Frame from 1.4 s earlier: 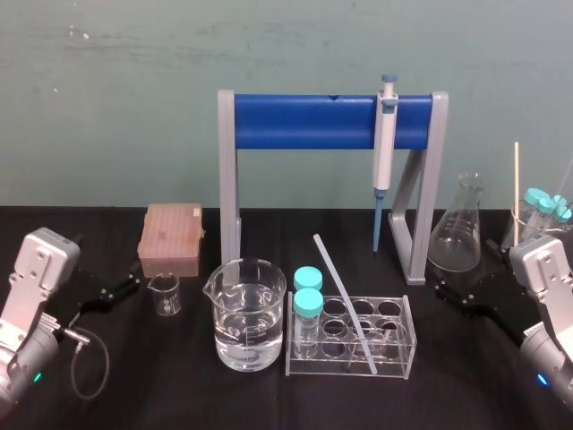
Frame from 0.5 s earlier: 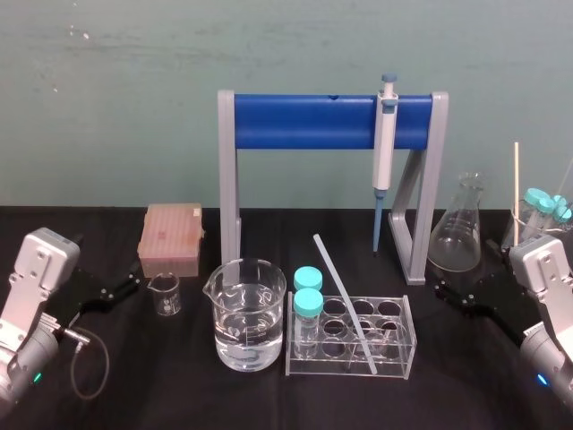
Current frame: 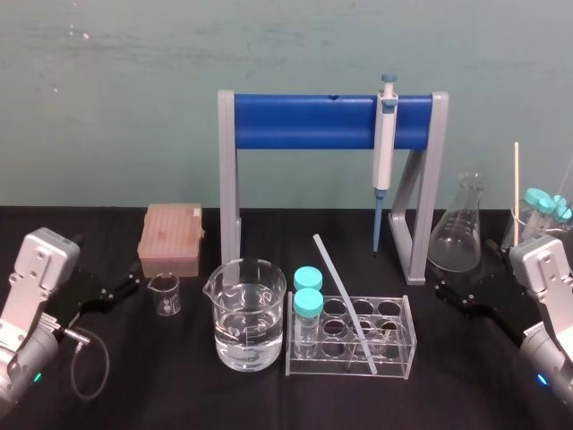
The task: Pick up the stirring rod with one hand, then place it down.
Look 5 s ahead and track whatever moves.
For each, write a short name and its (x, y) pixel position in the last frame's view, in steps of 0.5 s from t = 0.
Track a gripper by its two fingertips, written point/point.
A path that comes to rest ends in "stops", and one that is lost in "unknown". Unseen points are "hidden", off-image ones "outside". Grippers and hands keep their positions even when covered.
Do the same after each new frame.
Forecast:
translucent white stirring rod: (346, 304) (346, 304) (346, 304) (346, 304) (346, 304) (346, 304) (346, 304) (346, 304) (346, 304) (349, 283) (364, 241)
robot's right gripper: (435, 268)/(484, 243) (413, 230)/(458, 209) (343, 252)/(378, 228) (328, 286)/(360, 256) (313, 281)/(345, 252) (303, 284)/(334, 253) (305, 281)/(332, 255) (313, 274)/(325, 261) (321, 269)/(324, 267) (326, 248)/(329, 245) (350, 218)/(354, 215)

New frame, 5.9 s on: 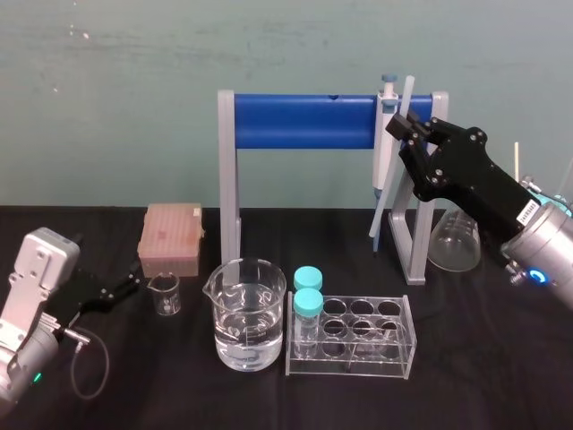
translucent white stirring rod: (394, 157) (396, 159) (396, 161) (395, 162) (394, 163) (393, 164) (391, 165) (391, 165) (387, 188) (380, 221) (373, 255)
robot's right gripper: (392, 116)/(396, 113) (395, 119)/(399, 116) (393, 121)/(397, 118) (393, 122)/(397, 119) (391, 123)/(395, 120) (391, 123)/(394, 120) (390, 125)/(393, 122) (388, 125)/(392, 122) (384, 141)/(387, 138) (373, 199)/(376, 196) (365, 225)/(368, 222)

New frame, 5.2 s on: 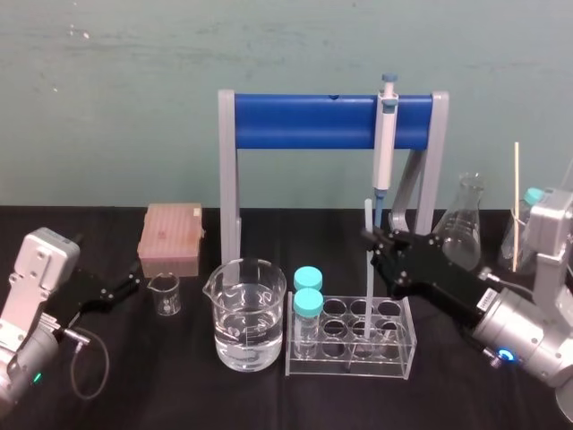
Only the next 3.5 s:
translucent white stirring rod: (370, 269) (366, 279) (362, 289) (357, 298) (346, 306) stops
robot's right gripper: (361, 232)/(364, 229) (351, 251)/(354, 249) (346, 262)/(349, 259) (345, 262)/(350, 257) (334, 267)/(354, 248) (331, 270)/(366, 238) (444, 233)/(496, 220) (453, 238)/(505, 228)

